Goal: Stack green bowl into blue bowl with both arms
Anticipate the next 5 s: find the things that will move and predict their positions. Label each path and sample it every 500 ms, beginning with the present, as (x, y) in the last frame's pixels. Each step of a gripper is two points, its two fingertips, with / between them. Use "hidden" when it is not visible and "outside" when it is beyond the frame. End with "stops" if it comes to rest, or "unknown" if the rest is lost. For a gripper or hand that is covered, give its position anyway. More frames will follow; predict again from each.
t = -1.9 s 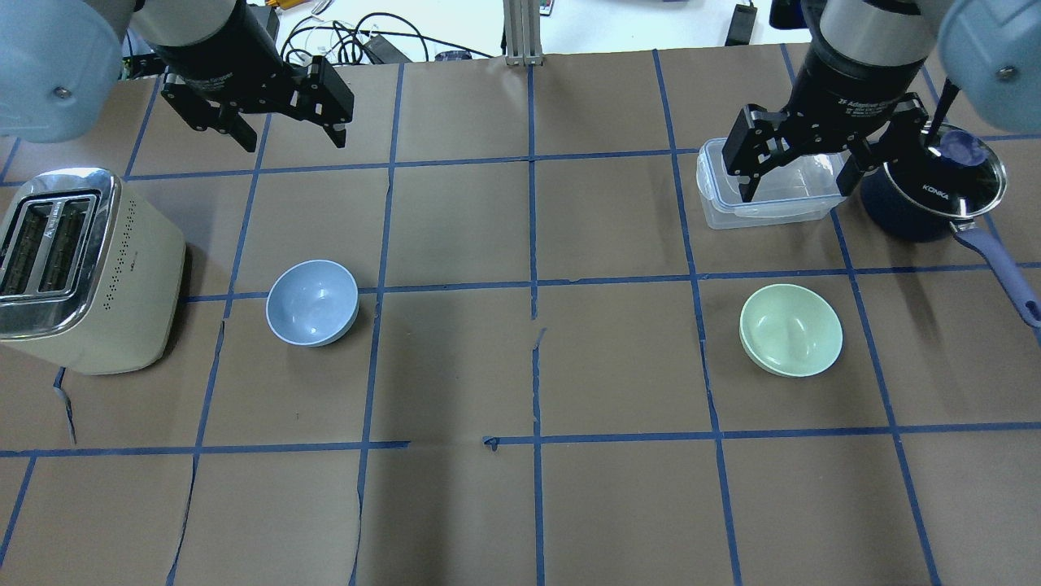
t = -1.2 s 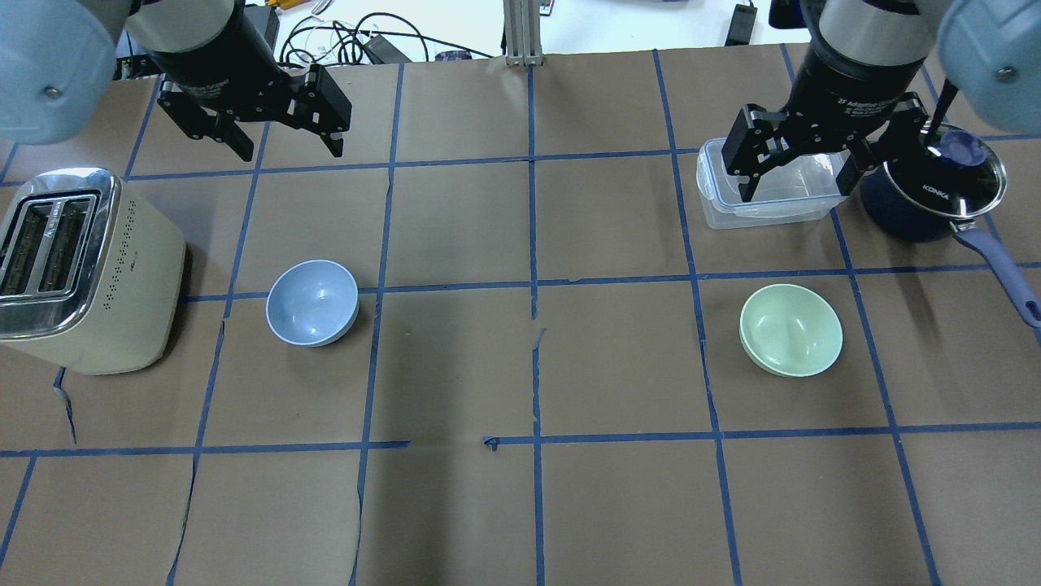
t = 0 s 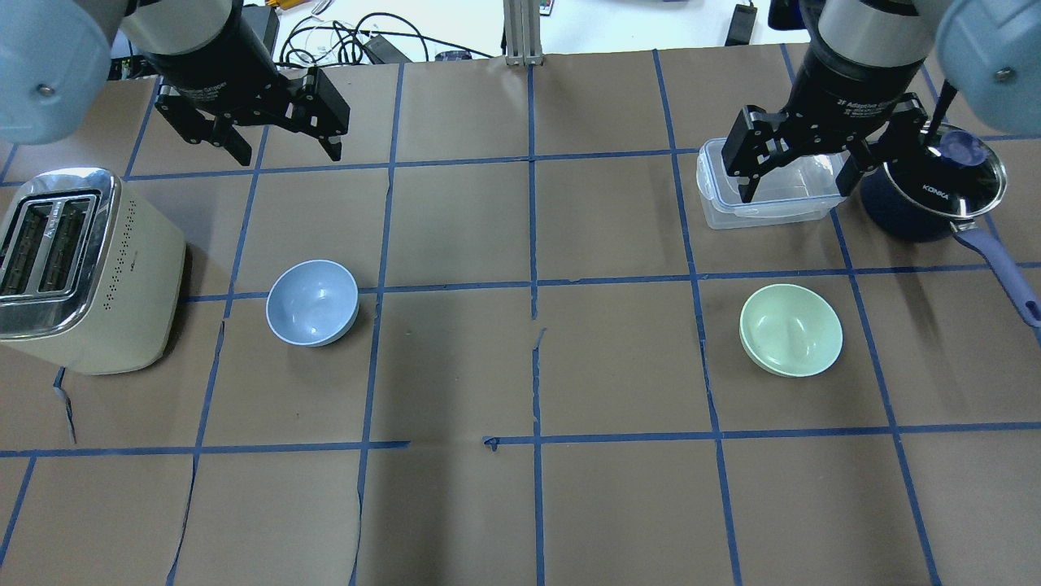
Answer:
blue bowl: (312, 303) (312, 303) (312, 303) (312, 303) (312, 303) (312, 303) (312, 303) (312, 303) (320, 299) (354, 287) (461, 255)
robot's left gripper: (247, 161)/(331, 157) (245, 165)/(329, 161) (246, 165)/(330, 162) (245, 166)/(329, 162) (245, 166)/(329, 163) (230, 185)/(311, 182) (192, 245)/(259, 239) (237, 294)/(294, 290) (265, 310)/(296, 307) (298, 286)/(301, 285) (409, 256)/(412, 255)
robot's right gripper: (746, 196)/(836, 190) (747, 196)/(836, 191) (747, 196)/(836, 190) (747, 197)/(837, 191) (746, 197)/(836, 192) (746, 201)/(835, 196) (750, 223)/(834, 220) (741, 249)/(812, 250) (726, 304)/(792, 300) (721, 322)/(783, 318) (723, 322)/(772, 319)

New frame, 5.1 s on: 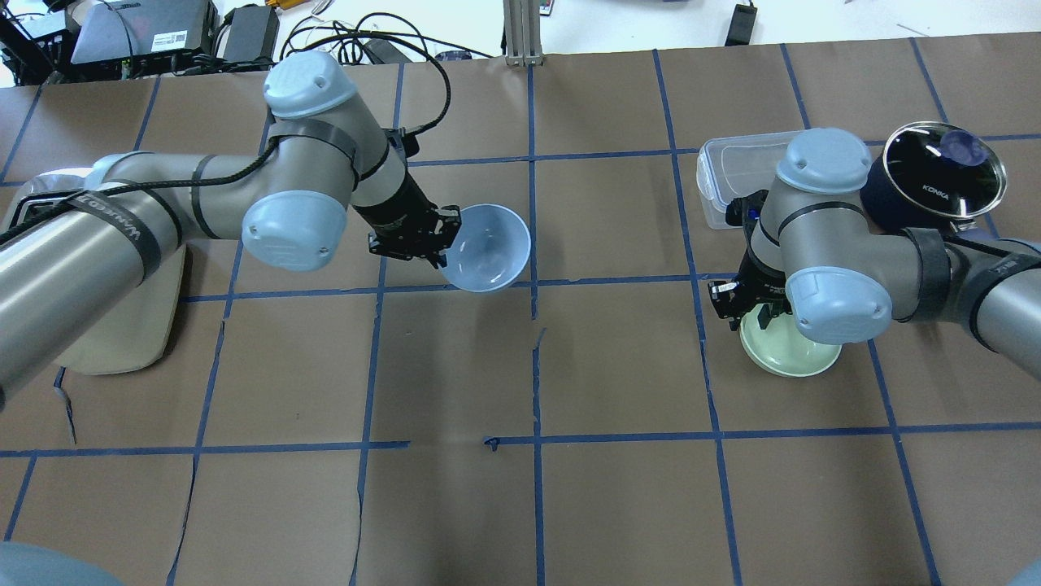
blue bowl: (485, 247) (524, 282) (532, 288) stops
green bowl: (791, 330) (797, 310) (800, 278) (760, 251) (659, 238) (576, 247) (546, 265) (537, 274) (530, 282) stops
robot's left gripper: (437, 261)/(439, 261) (487, 298)/(489, 297) (489, 287)/(495, 285) (408, 209)/(463, 197) (259, 165)/(337, 165) (246, 168)/(326, 170) (249, 170)/(329, 172) (249, 170)/(328, 172) (249, 171)/(329, 172) (250, 172)/(329, 173) (249, 182)/(329, 181)
robot's right gripper: (727, 322)/(767, 321) (747, 316)/(750, 316) (744, 275)/(747, 274) (707, 251)/(710, 251) (605, 230)/(609, 230) (524, 243)/(527, 243) (500, 260)/(503, 261) (491, 266)/(495, 266) (476, 249)/(518, 256) (540, 177)/(608, 181) (660, 156)/(737, 152)

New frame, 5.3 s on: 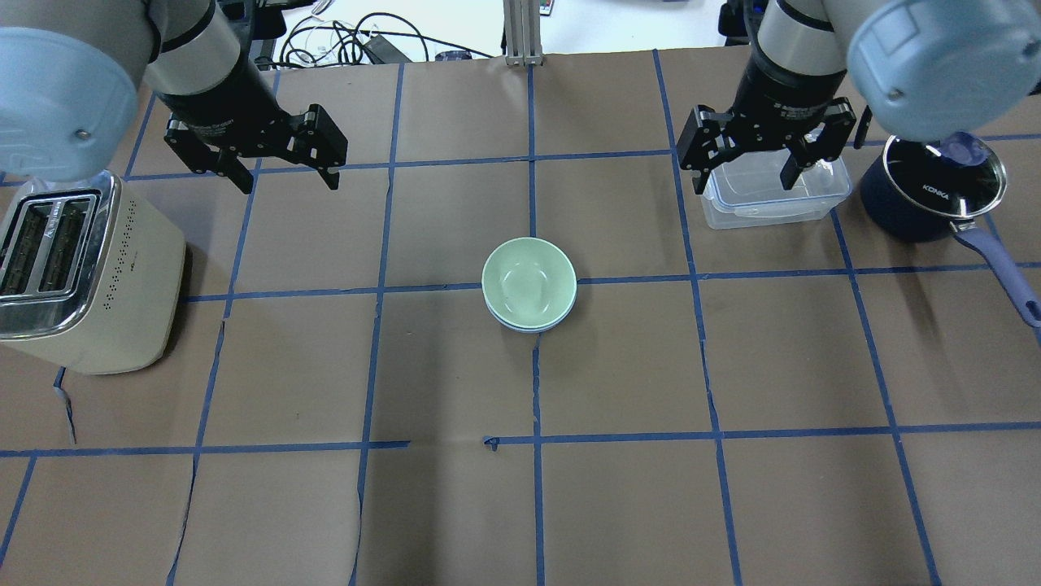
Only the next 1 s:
robot's right gripper: (699, 188)/(780, 185) (719, 229)/(803, 227) (741, 221)/(828, 222)

